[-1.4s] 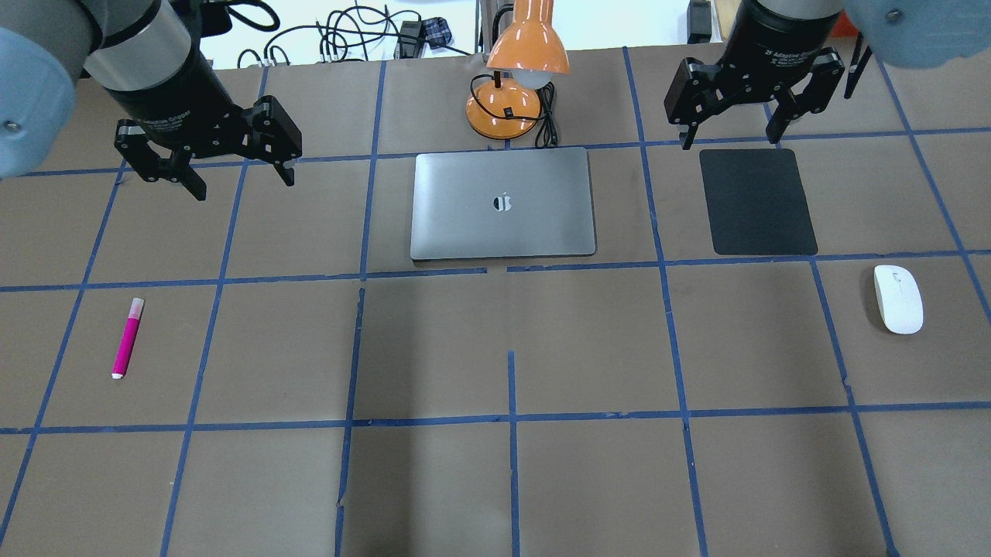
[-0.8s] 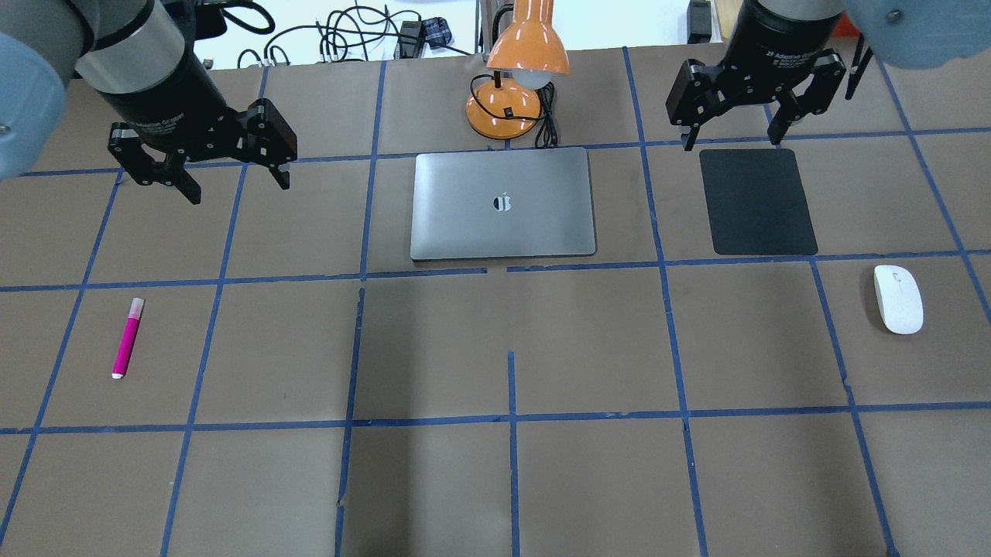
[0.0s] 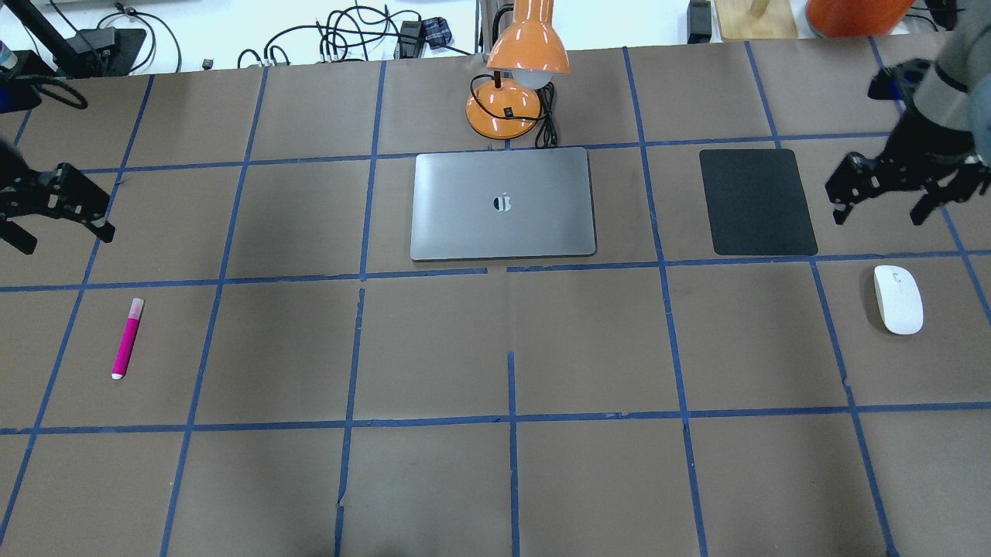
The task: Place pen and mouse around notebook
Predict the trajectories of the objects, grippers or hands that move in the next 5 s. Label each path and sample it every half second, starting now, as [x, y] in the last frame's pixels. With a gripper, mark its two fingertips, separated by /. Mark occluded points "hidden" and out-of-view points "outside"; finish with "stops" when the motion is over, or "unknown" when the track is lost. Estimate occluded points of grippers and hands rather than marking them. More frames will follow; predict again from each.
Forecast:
pink pen: [127, 339] [127, 339] [127, 339] [127, 339] [125, 335] [122, 330] [142, 307] [200, 289] [275, 279] [341, 280] [409, 288]
white computer mouse: [898, 299] [898, 299] [898, 299] [898, 299] [892, 272] [854, 199] [770, 188] [760, 198] stops
robot's left gripper: [40, 248]/[112, 237] [56, 306]/[115, 306] [107, 337]/[158, 338] [115, 337]/[160, 339] [136, 336]/[141, 336] [134, 331]/[138, 331] [154, 309]/[158, 309] [210, 290]/[214, 290] [283, 283]/[287, 281] [348, 286]/[352, 283] [406, 293]/[409, 289]
robot's right gripper: [836, 216]/[909, 216] [883, 286]/[948, 286] [875, 299]/[937, 299] [865, 297]/[921, 298] [878, 273]/[917, 273] [821, 191]/[860, 191] [750, 185]/[786, 186] [742, 197]/[777, 198] [740, 162]/[796, 163] [703, 135]/[775, 132] [684, 159]/[770, 155]

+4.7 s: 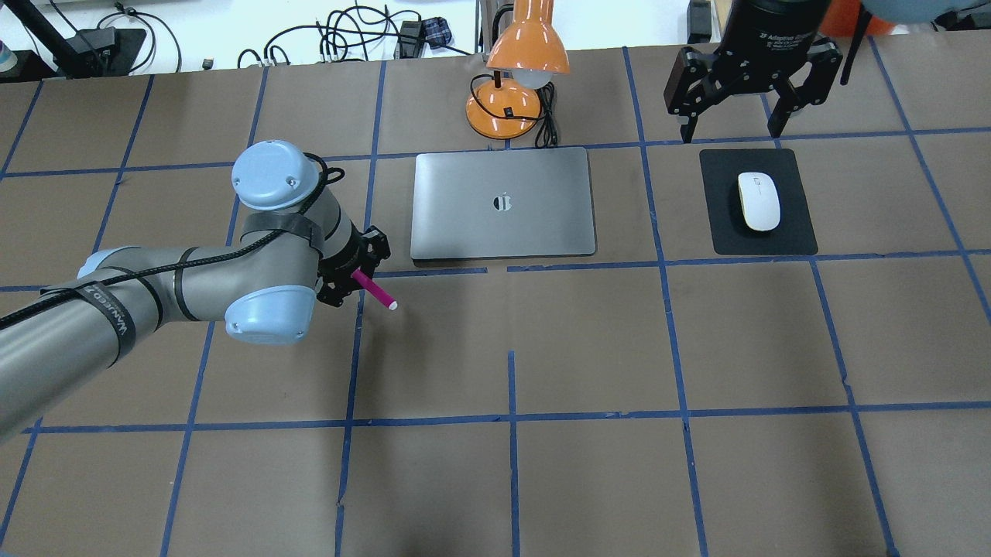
pink pen: [362, 280] [431, 294] [487, 314] [508, 321] stops
robot's left gripper: [365, 286]/[368, 283] [427, 301]/[429, 297] [489, 319]/[490, 314] [502, 331]/[503, 326] [502, 330]/[504, 318] [497, 325]/[505, 289] [447, 259]/[473, 229] [296, 220]/[354, 206] [243, 195]/[322, 190] stops
robot's right gripper: [690, 139]/[770, 135] [684, 159]/[769, 154] [683, 148]/[766, 144] stops

